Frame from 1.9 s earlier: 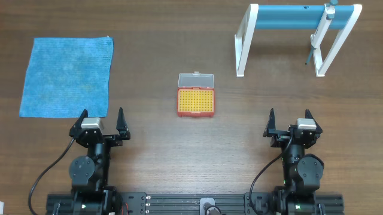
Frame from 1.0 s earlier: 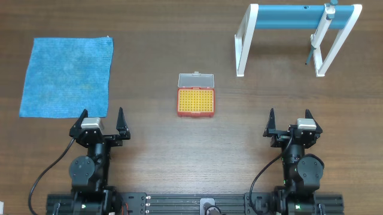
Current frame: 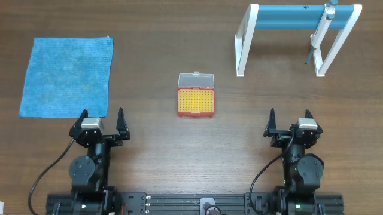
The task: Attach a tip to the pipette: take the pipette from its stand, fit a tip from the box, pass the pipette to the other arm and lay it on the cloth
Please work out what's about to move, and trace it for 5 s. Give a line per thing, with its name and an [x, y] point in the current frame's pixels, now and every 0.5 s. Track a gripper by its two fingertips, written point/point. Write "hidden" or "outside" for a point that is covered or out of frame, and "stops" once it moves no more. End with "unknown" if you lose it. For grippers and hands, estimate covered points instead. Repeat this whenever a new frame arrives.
white and blue pipette: [322, 30] [322, 30] [322, 30] [322, 30] [322, 30] [323, 29] [323, 29] [273, 31] [224, 49] [195, 75] [194, 77]
right gripper: [273, 108]/[308, 109] [288, 79]/[321, 76] [304, 50]/[334, 43] [307, 38]/[337, 33] [310, 34]/[332, 32] [314, 32]/[326, 32] [315, 32]/[326, 32] [263, 39]/[273, 35] [214, 59]/[223, 54] [188, 85]/[194, 81] [188, 87]/[194, 82]

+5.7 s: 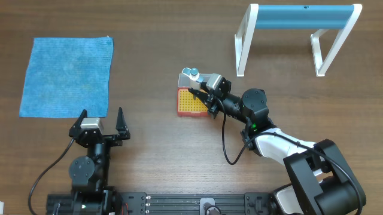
white and blue pipette: [194, 80] [195, 78] [193, 80] [193, 80] [193, 80] [192, 80] [193, 80] [193, 75] [192, 60] [194, 62] [189, 77]
yellow pipette tip: [194, 100] [194, 100] [194, 100] [194, 100] [194, 100] [193, 98] [194, 99] [194, 97] [192, 91] [190, 97] [187, 118]
left gripper: [85, 109]/[120, 107] [85, 109]/[120, 107] [85, 109]/[120, 107] [85, 109]/[120, 107] [85, 109]/[120, 107] [85, 109]/[120, 107] [85, 109]/[120, 107] [85, 109]/[120, 107] [85, 109]/[120, 107] [85, 109]/[120, 107] [94, 106]/[124, 112]
right gripper: [189, 90]/[193, 85] [189, 87]/[194, 83] [188, 89]/[193, 84] [187, 89]/[192, 84] [187, 89]/[192, 84] [186, 88]/[191, 84] [188, 88]/[193, 84] [187, 83]/[192, 79] [185, 69]/[191, 66] [185, 75]/[191, 71] [182, 92]/[186, 87]

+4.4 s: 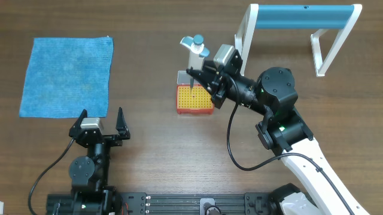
white and blue pipette: [195, 58] [190, 75] [187, 85] [185, 97] [185, 101] [185, 102] [185, 101] [184, 99] [178, 94] [154, 95] [109, 91]
yellow pipette tip: [191, 91] [188, 116] [186, 129] [186, 146] [187, 157] [187, 159] [188, 157] [188, 154] [185, 150] [161, 151] [107, 149]
left gripper: [85, 109]/[120, 107] [90, 107]/[122, 109] [115, 99]/[133, 120] [152, 88]/[157, 115] [179, 87]/[182, 113] [189, 94]/[193, 106] [191, 95]/[195, 100] [191, 95]/[195, 94] [184, 85]/[187, 82] [160, 83]/[163, 80] [114, 79]/[121, 78]
right gripper: [186, 70]/[193, 67] [182, 89]/[187, 85] [180, 101]/[184, 96] [179, 113]/[183, 107] [179, 119]/[183, 112] [180, 121]/[183, 113] [183, 123]/[187, 109] [187, 125]/[193, 103] [245, 84]/[268, 73] [287, 77]/[322, 76] [289, 114]/[323, 120]

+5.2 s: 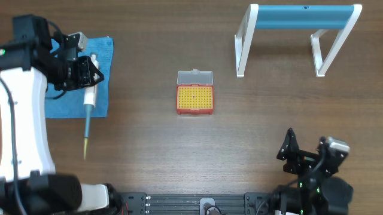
white and blue pipette: [91, 89] [81, 77] [76, 68] [78, 67] [82, 69] [82, 69] [84, 68] [91, 70] stops
yellow pipette tip: [85, 148] [71, 125] [69, 111] [74, 108] [78, 110] [78, 110] [79, 110] [83, 110] stops
left gripper: [96, 77]/[104, 77] [84, 67]/[94, 67] [76, 59]/[86, 59] [76, 59]/[87, 59] [80, 60]/[90, 60] [64, 58]/[93, 57] [33, 50]/[73, 48] [28, 68]/[73, 66] [35, 55]/[87, 59] [60, 79]/[104, 81] [84, 102]/[120, 103]
right gripper: [290, 128]/[324, 137] [289, 110]/[322, 115] [282, 107]/[316, 109] stops

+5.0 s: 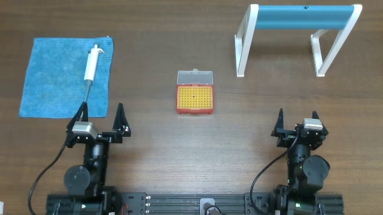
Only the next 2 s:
left gripper: [84, 102]/[120, 103] [90, 106]/[125, 107] stops
right gripper: [281, 108]/[315, 110] [281, 108]/[315, 110] [281, 108]/[315, 110] [268, 110]/[302, 108] [265, 110]/[299, 107]

